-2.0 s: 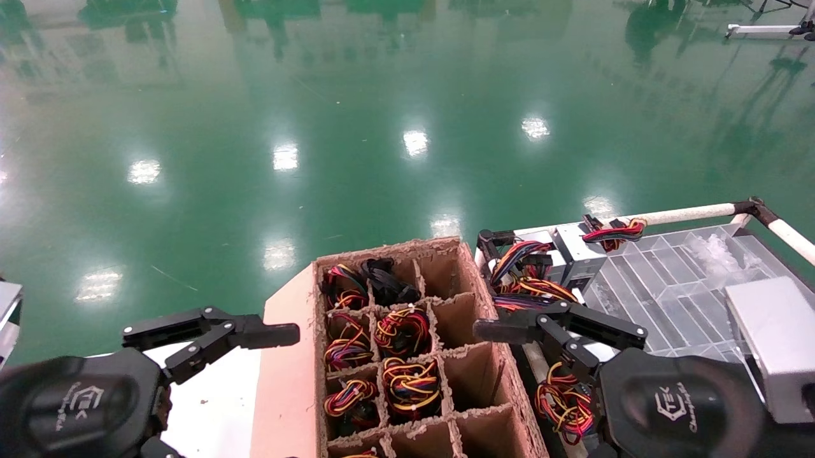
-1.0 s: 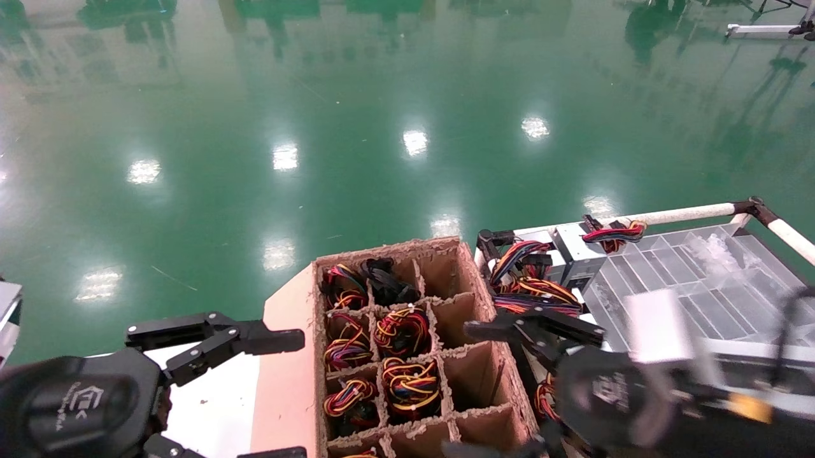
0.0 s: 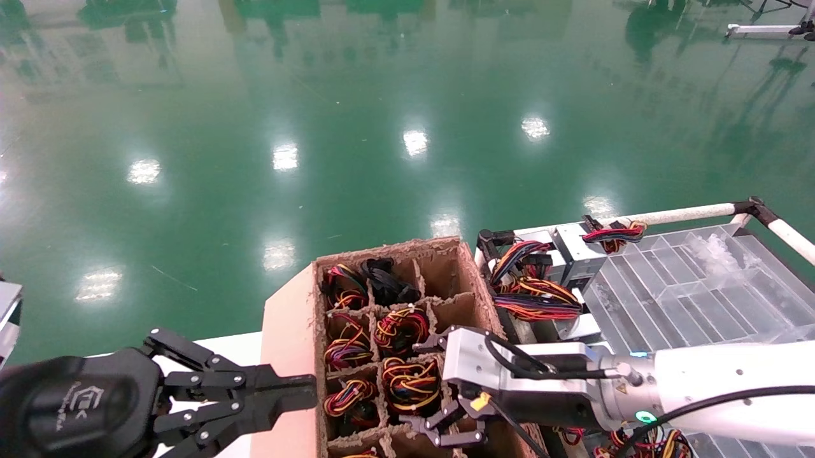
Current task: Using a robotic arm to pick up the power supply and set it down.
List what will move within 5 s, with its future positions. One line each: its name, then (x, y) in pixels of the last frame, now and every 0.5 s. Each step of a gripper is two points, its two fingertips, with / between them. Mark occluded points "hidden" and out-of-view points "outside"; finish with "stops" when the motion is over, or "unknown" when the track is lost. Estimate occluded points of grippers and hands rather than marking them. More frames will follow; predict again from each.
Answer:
grey power supply with coloured cables: (413, 392) (413, 392) (414, 386) (419, 359) (485, 229) (588, 160) (639, 247) (600, 268) (597, 266) (600, 263) (596, 258)
robot's left gripper: (314, 397)/(314, 379) (315, 391)/(315, 384) (314, 397)/(314, 378) (310, 423)/(309, 357) (296, 456)/(297, 336) outside/(290, 328) stops
robot's right gripper: (411, 419)/(419, 362) (406, 406)/(411, 372) (413, 389)/(415, 378) (422, 324)/(424, 319) (489, 150)/(492, 144) (632, 89)/(636, 83) (654, 176)/(657, 172) (608, 215)/(611, 211) (611, 214)/(614, 210) (628, 213)/(631, 210) (620, 203)/(623, 201)

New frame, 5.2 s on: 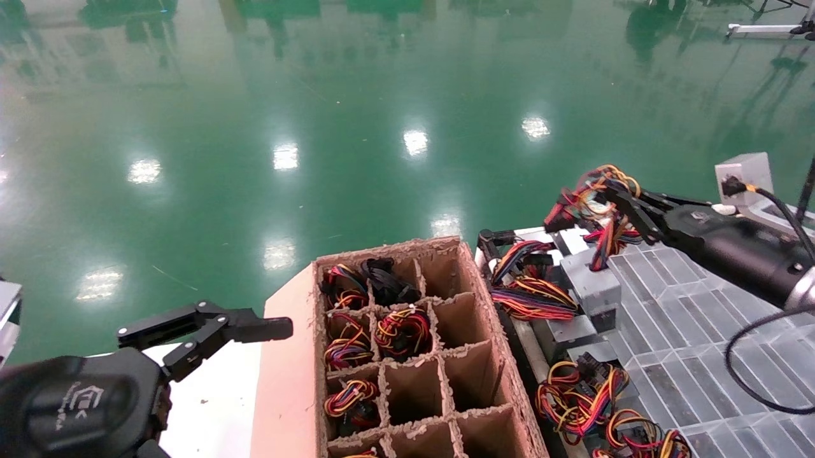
grey power supply with coloured cables: (592, 256) (587, 254) (606, 256) (618, 257) (610, 256) (603, 255) (606, 262) (613, 275) (615, 282) (613, 287) (606, 291)
robot's right gripper: (609, 194)/(613, 193) (602, 197)/(606, 196) (650, 207)/(653, 207) (673, 200)/(676, 200) (640, 182)/(643, 183) (627, 196)/(630, 196) (642, 217)/(644, 217) (646, 232)/(649, 232) (650, 241)/(654, 241) (646, 240)/(657, 242) (636, 225)/(656, 230)

